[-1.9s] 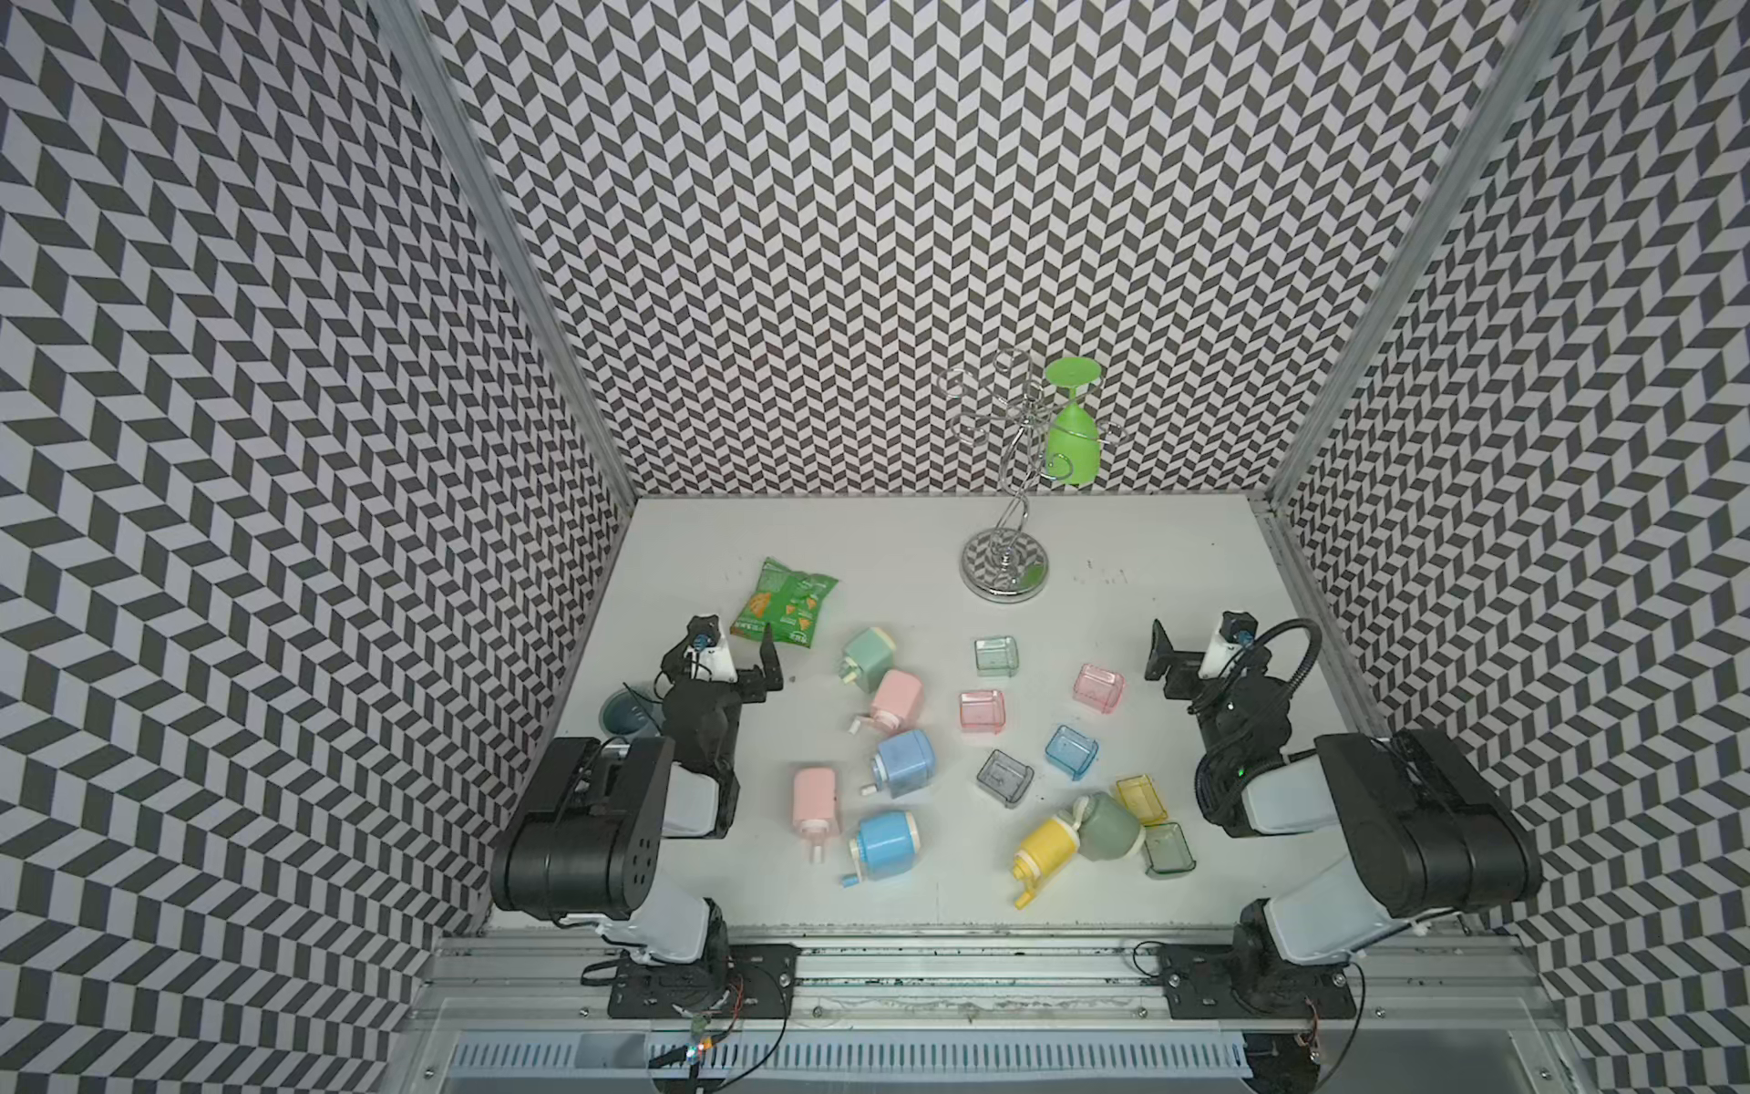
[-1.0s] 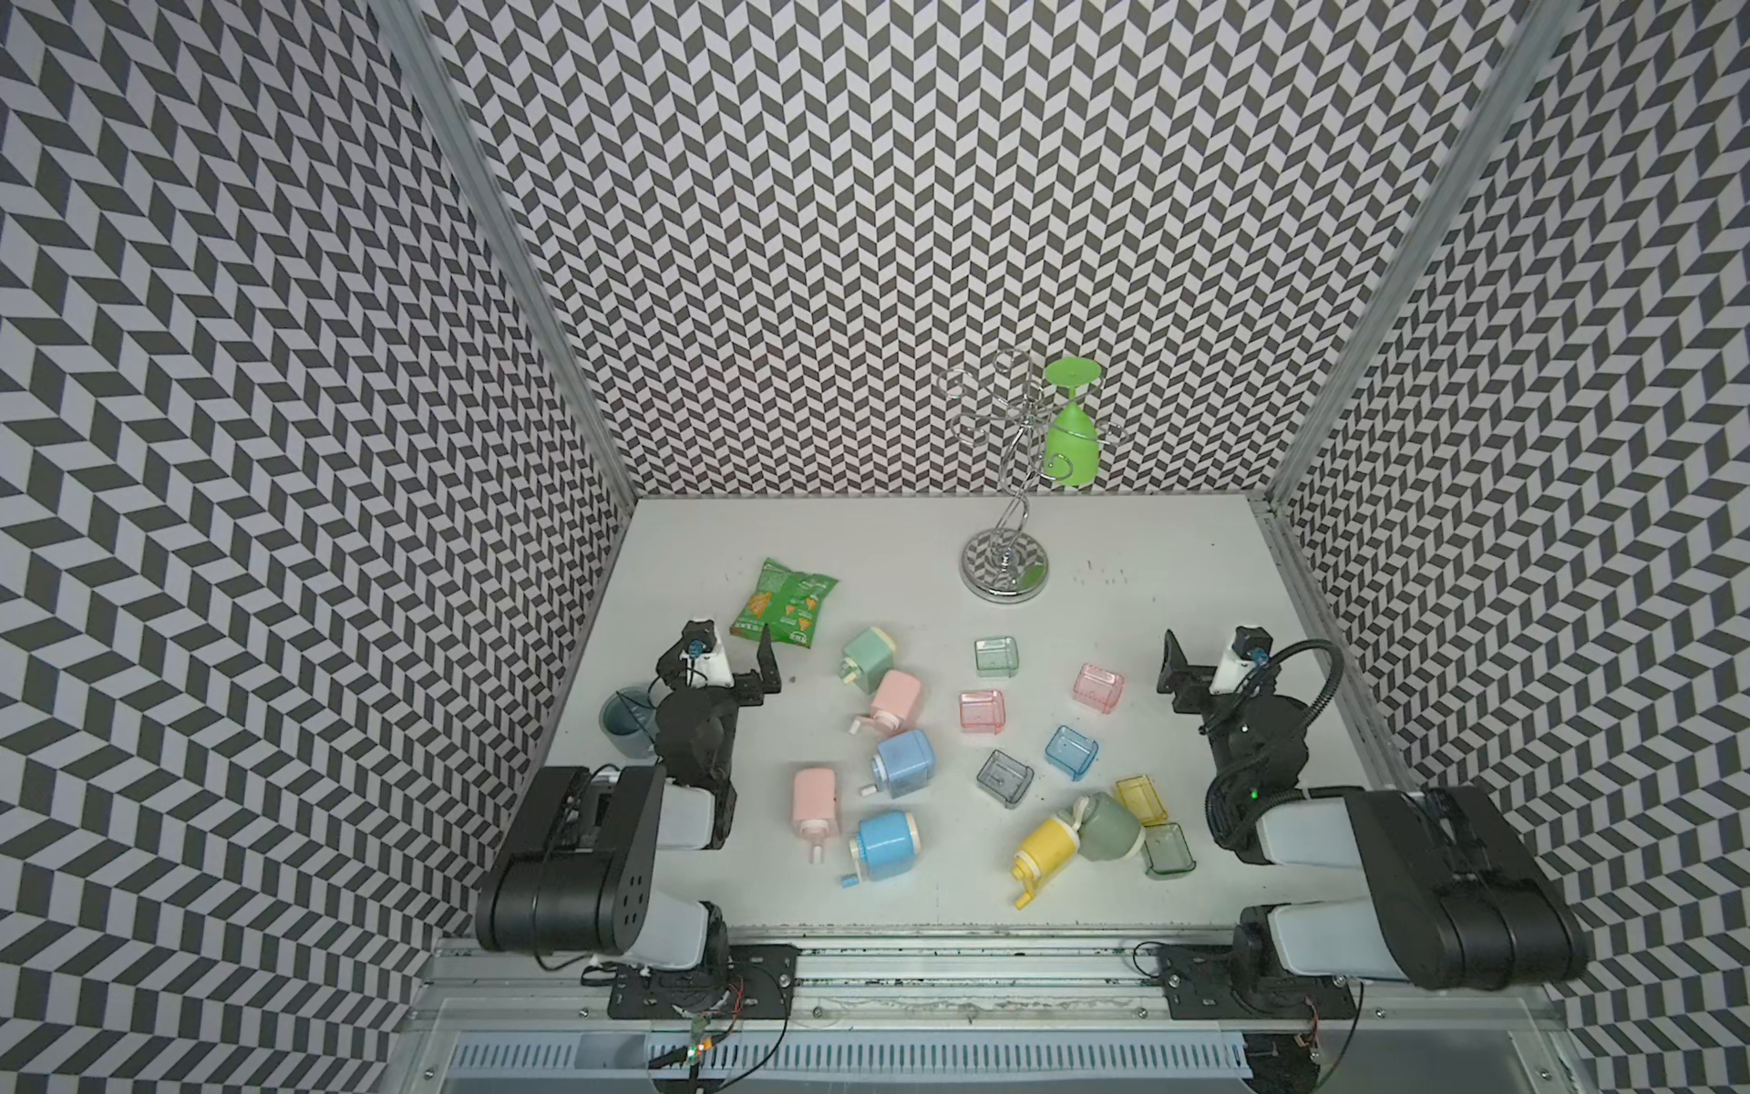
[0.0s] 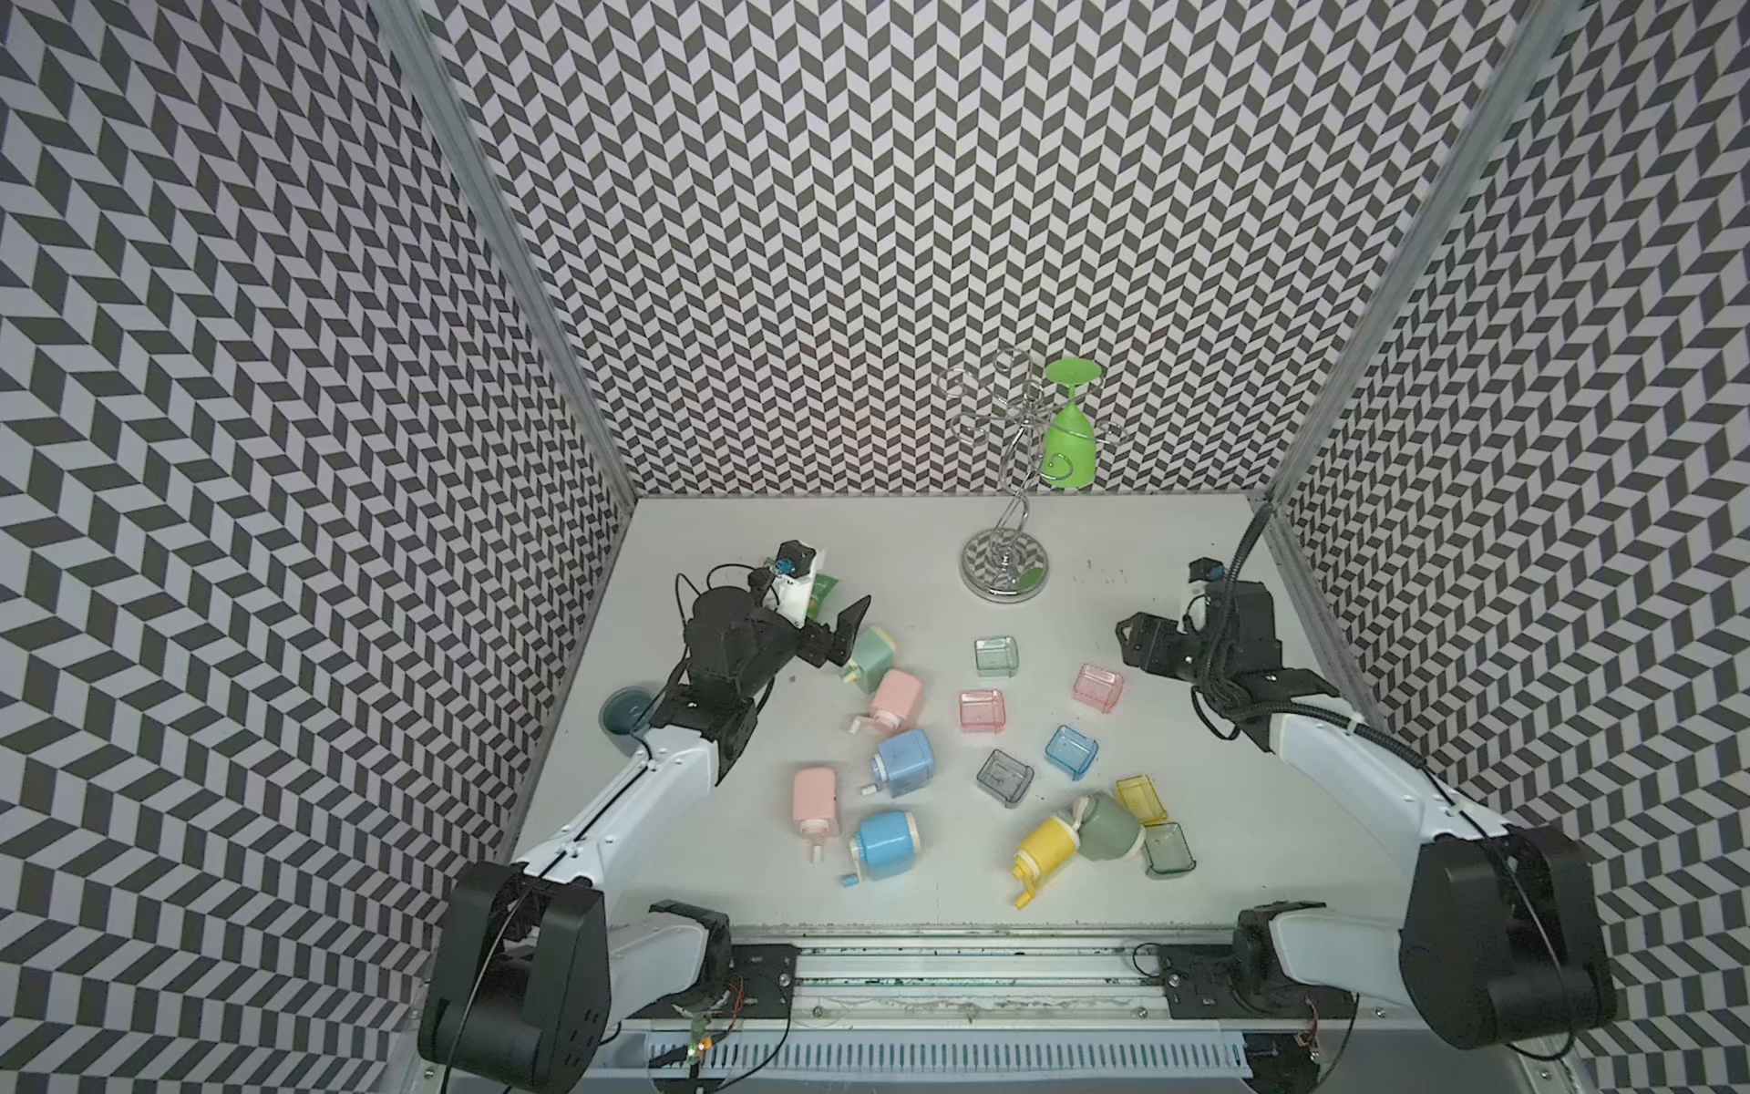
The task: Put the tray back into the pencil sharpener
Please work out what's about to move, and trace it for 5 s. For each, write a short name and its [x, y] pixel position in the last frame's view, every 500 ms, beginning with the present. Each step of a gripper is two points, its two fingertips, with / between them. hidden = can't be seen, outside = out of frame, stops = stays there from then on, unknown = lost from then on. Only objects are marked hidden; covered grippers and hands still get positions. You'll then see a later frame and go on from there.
pink pencil sharpener: [894, 703] [894, 703] [894, 703] [894, 703] [894, 703] [894, 703] hidden hidden hidden [938, 700] [949, 700]
clear pink tray: [982, 711] [982, 711] [977, 711] [974, 717] [979, 713] [1007, 700] stops
left gripper: [828, 593]/[870, 599] [877, 627]/[909, 632] [890, 650]/[918, 657] [886, 656]/[911, 665] [888, 666]/[915, 679] [889, 681]/[920, 703] [886, 685]/[920, 710] [883, 687]/[918, 712] [882, 689]/[918, 714] [909, 683]/[935, 717] [943, 678]/[951, 722]
right gripper: [1118, 626]/[1140, 621] [1029, 646]/[1048, 640] [986, 690]/[1002, 688] [982, 712]/[995, 712] [986, 711]/[999, 711] [1009, 705]/[1022, 703] [1020, 701]/[1032, 696] [1028, 697]/[1037, 691] [1035, 693]/[1043, 685] stops

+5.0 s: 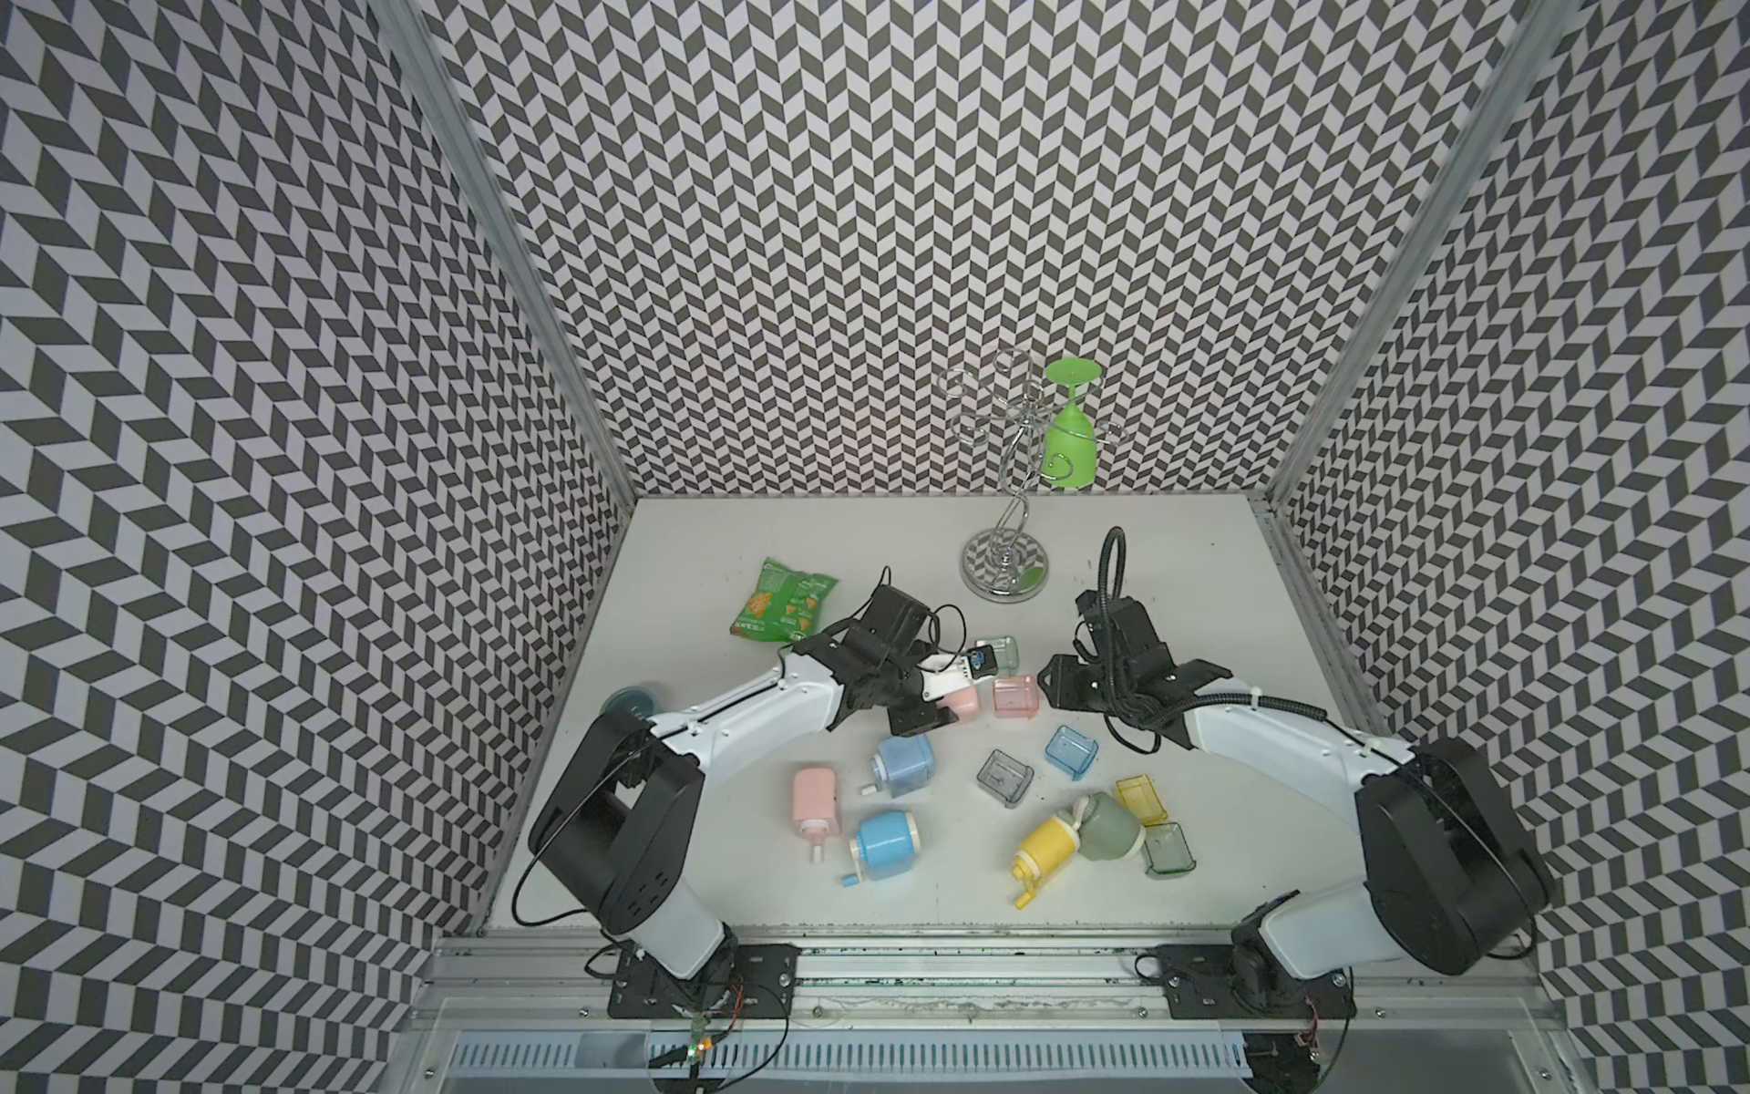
pink pencil sharpener: [949, 700] [961, 694] [965, 691] [968, 689] [968, 689] [968, 689] [968, 689] [968, 688] [968, 686] [968, 684] [931, 607]
clear pink tray: [1014, 697] [1012, 697] [1008, 696] [1003, 695] [998, 693] [991, 692] [984, 692] [983, 691] [982, 689] [979, 685] hidden
left gripper: [943, 678]/[951, 722] [959, 669]/[964, 710] [962, 667]/[967, 708] [965, 665]/[971, 706] [965, 665]/[971, 706] [965, 665]/[971, 706] [965, 665]/[971, 706] [965, 663]/[972, 704] [965, 662]/[974, 703] [963, 660]/[974, 699] [919, 587]/[941, 619]
right gripper: [1039, 684]/[1047, 676] [1030, 691]/[1038, 683] [1024, 694]/[1030, 686] [1017, 697]/[1023, 689] [1010, 697]/[1015, 689] [1004, 698]/[1010, 690] [1001, 700]/[1006, 692] [999, 702]/[1005, 693] [998, 703]/[1003, 695] [1016, 677]/[1023, 668] [1046, 655]/[1057, 647]

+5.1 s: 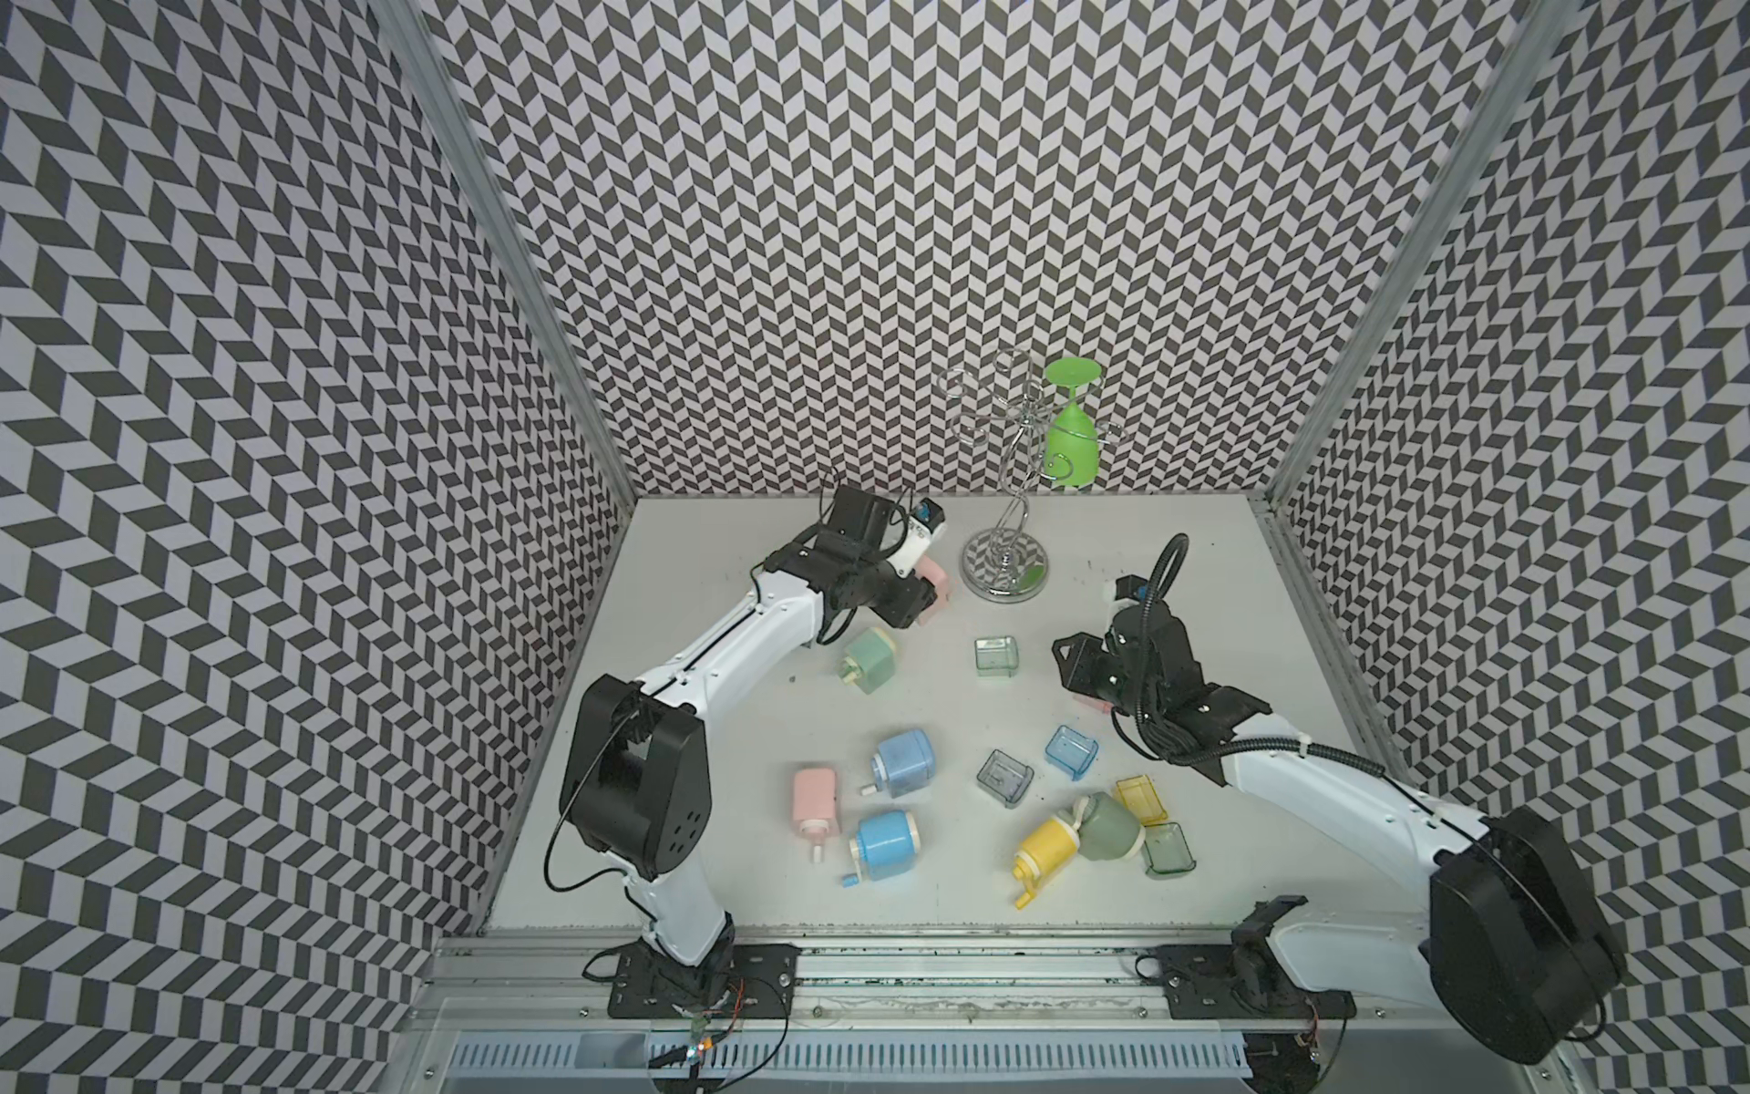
pink pencil sharpener: [922, 588] [872, 566] hidden hidden [856, 596] stops
left gripper: [908, 569]/[932, 599] [855, 561]/[882, 581] [837, 586]/[878, 589] [837, 591]/[881, 594] [837, 594]/[882, 597] [839, 574]/[872, 580] [861, 607]/[897, 618] [856, 615]/[891, 624] [857, 622]/[894, 636] [861, 640]/[900, 659] [859, 643]/[894, 665]
right gripper: [1053, 651]/[1064, 643] [1055, 651]/[1066, 645] [1053, 651]/[1063, 643] [1051, 651]/[1062, 644] [1050, 651]/[1061, 645] [1047, 654]/[1058, 645] [1028, 659]/[1039, 651] [1006, 656]/[1017, 651] [998, 670]/[1012, 667] [998, 692]/[1012, 686] [1009, 684]/[1023, 678]

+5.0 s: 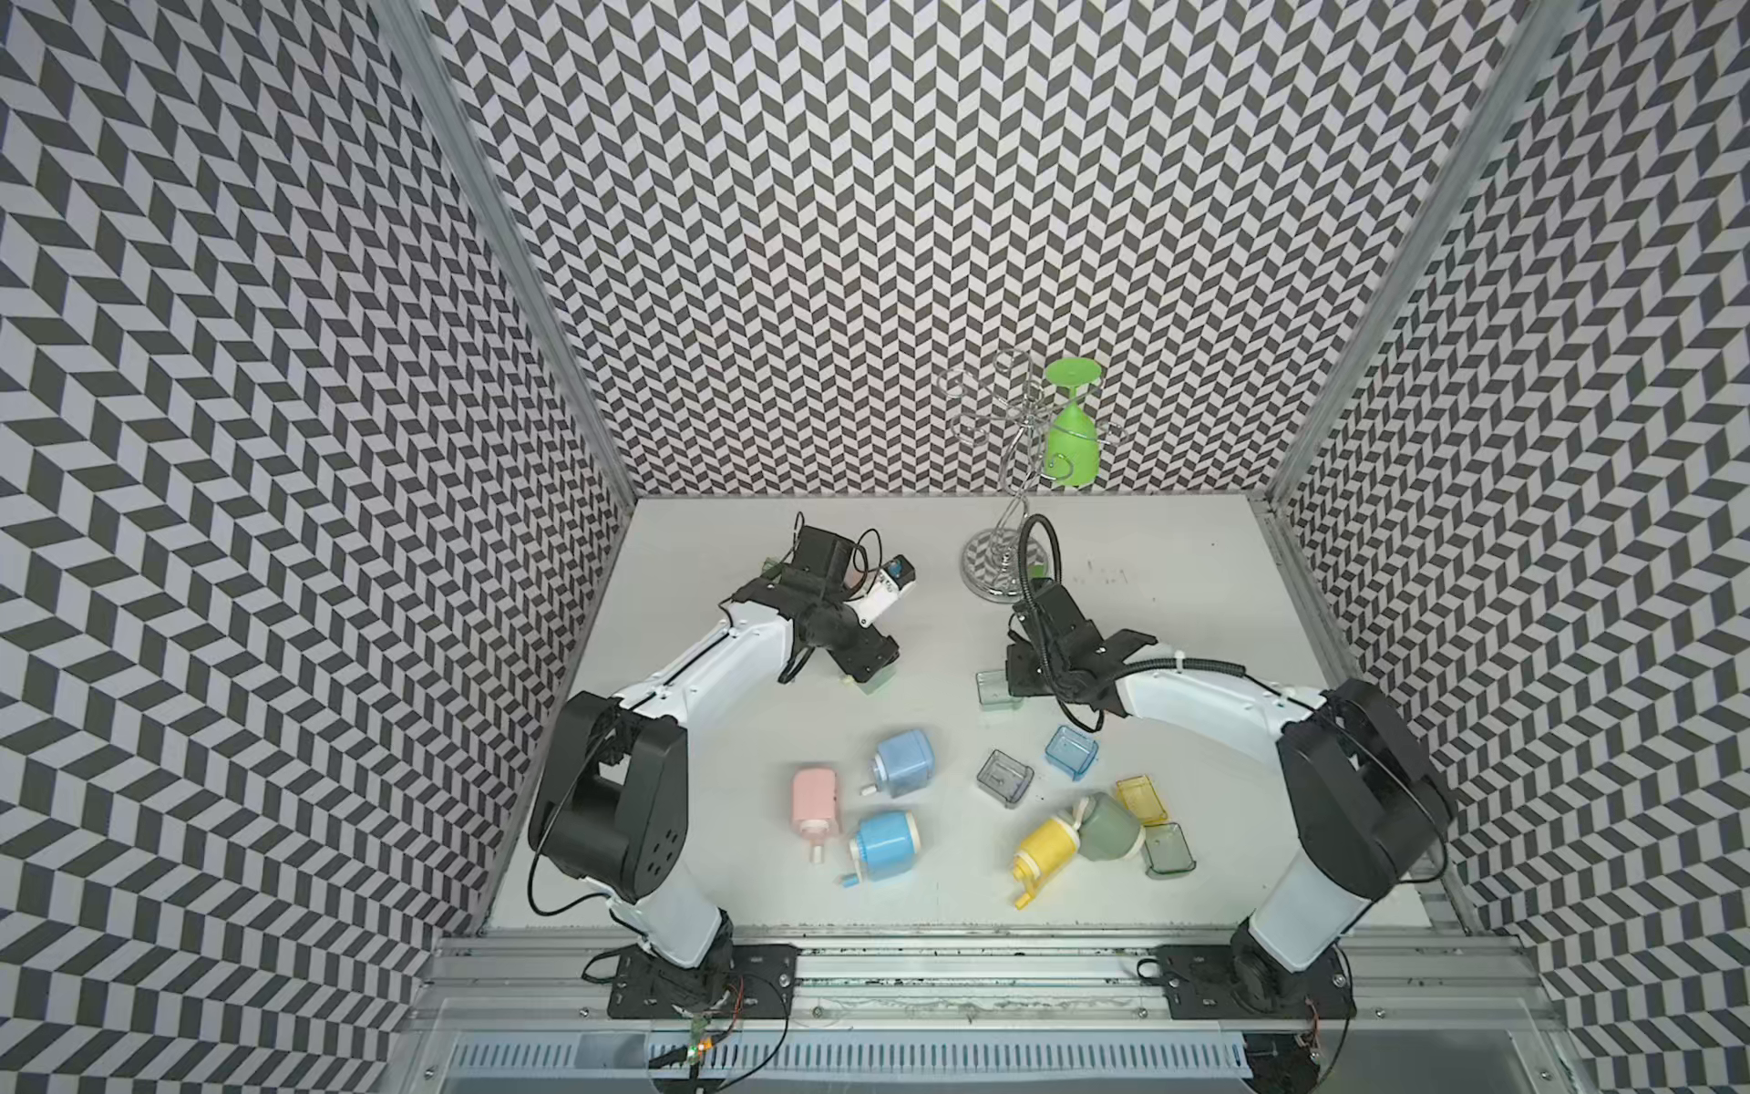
mint green pencil sharpener: [870, 662] [870, 662] [871, 662] [874, 663] [894, 670] [943, 689] [951, 689] stops
left gripper: [859, 643]/[894, 665] [859, 643]/[891, 667] [860, 643]/[890, 671] [863, 644]/[889, 674] [889, 648]/[900, 686] [941, 665]/[946, 706] [949, 665]/[951, 703] stops

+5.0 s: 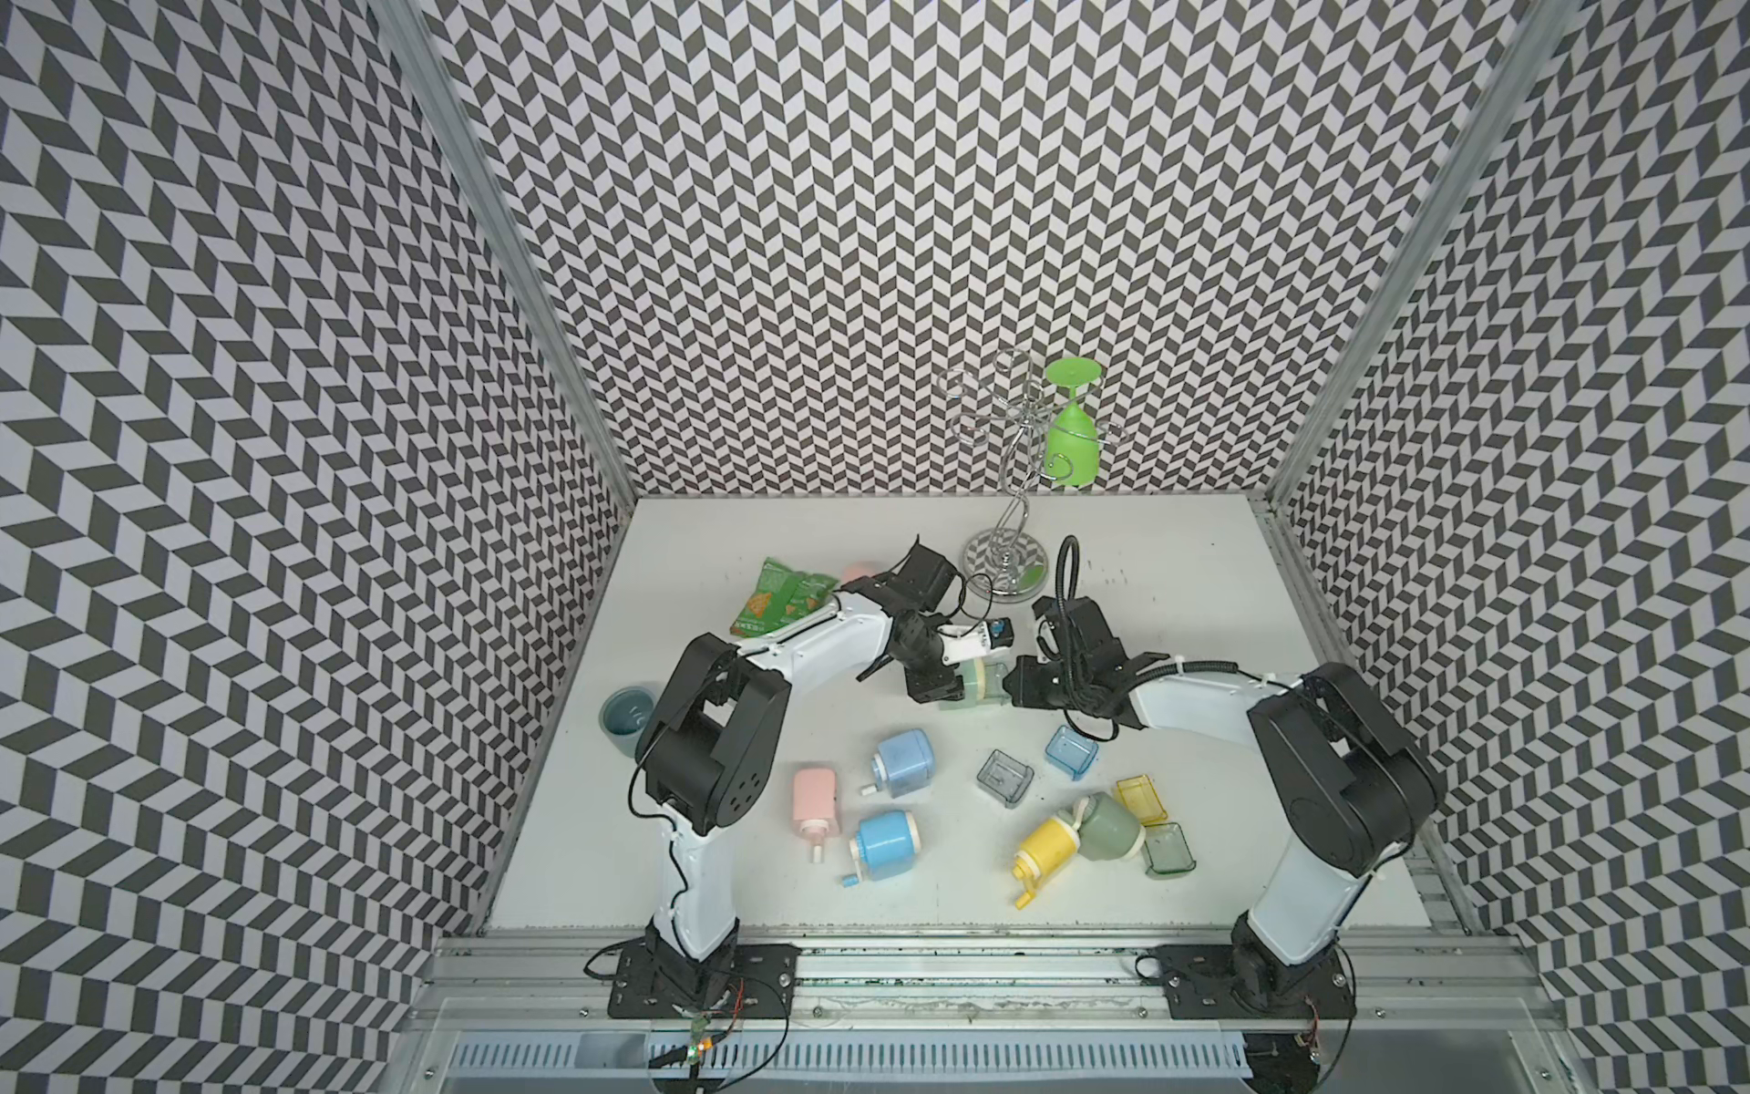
mint green pencil sharpener: [962, 681] [962, 681] [962, 681] [960, 678] [960, 678] [954, 667] [932, 632] [916, 615] [909, 594] stops
left gripper: [960, 656]/[962, 695] [960, 656]/[962, 695] [960, 656]/[965, 695] [957, 656]/[965, 692] [957, 656]/[965, 692] [949, 645]/[962, 681] [922, 613]/[946, 643] [897, 604]/[935, 615] [891, 591]/[932, 597] stops
right gripper: [1003, 686]/[1012, 678] [990, 684]/[998, 676] [1006, 681]/[1014, 673] [990, 689]/[998, 681] [984, 695]/[993, 686] [1025, 651]/[1036, 643] [1047, 656]/[1058, 648] stops

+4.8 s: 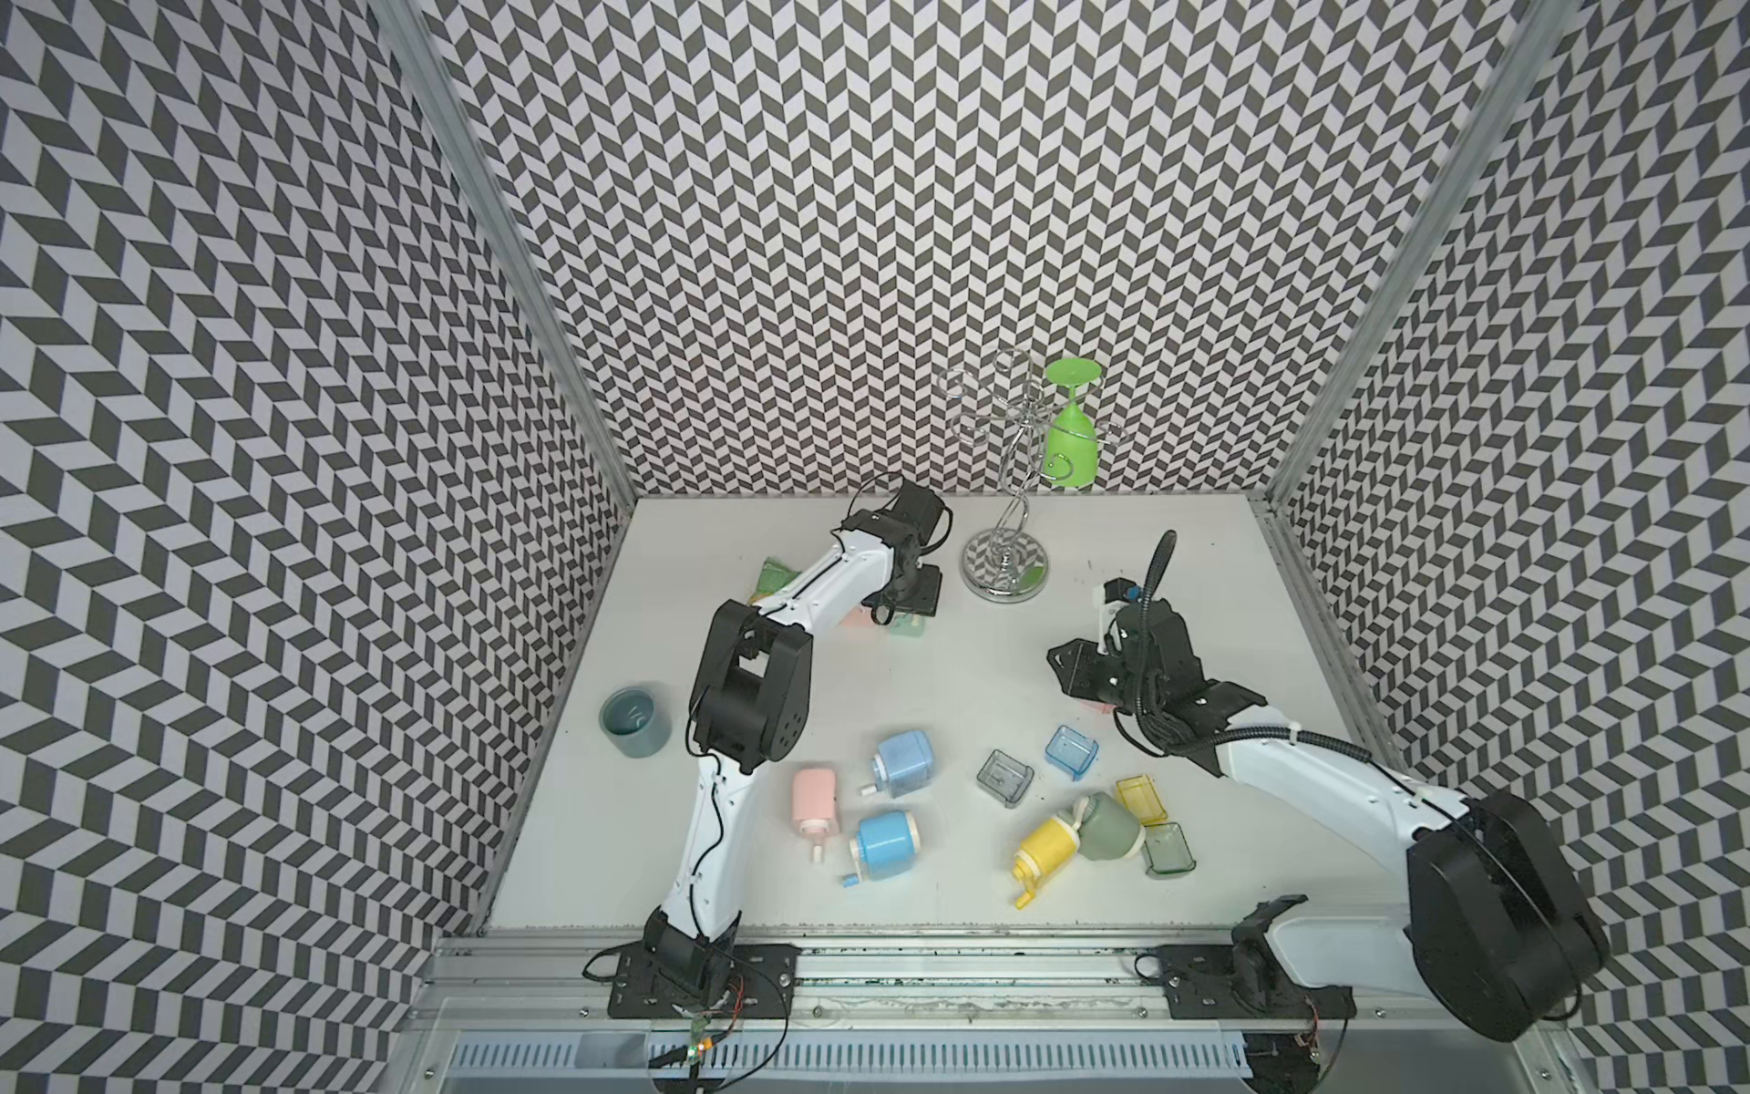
clear pink tray: [1097, 692] [1097, 692] [1097, 692] [1097, 692] [1097, 689] [1094, 689] [1072, 683] [1034, 672] [1017, 676] stops
left gripper: [886, 599]/[935, 607] [886, 574]/[932, 581] [873, 547]/[918, 548] [847, 551]/[894, 550] [833, 573]/[878, 572] [812, 595]/[852, 593] [789, 621]/[826, 621] [778, 646]/[815, 645] [779, 669]/[817, 666] [794, 742]/[846, 742] [796, 800]/[854, 805]
right gripper: [1047, 656]/[1058, 648] [1047, 658]/[1058, 650] [1053, 662]/[1064, 653] [1089, 670]/[1100, 660] [1104, 686]/[1115, 675] [1098, 697]/[1109, 688] [1076, 693]/[1087, 685] [1038, 682]/[1049, 677] [1020, 681]/[1031, 676] [1033, 683]/[1044, 676] [1042, 684]/[1053, 676]

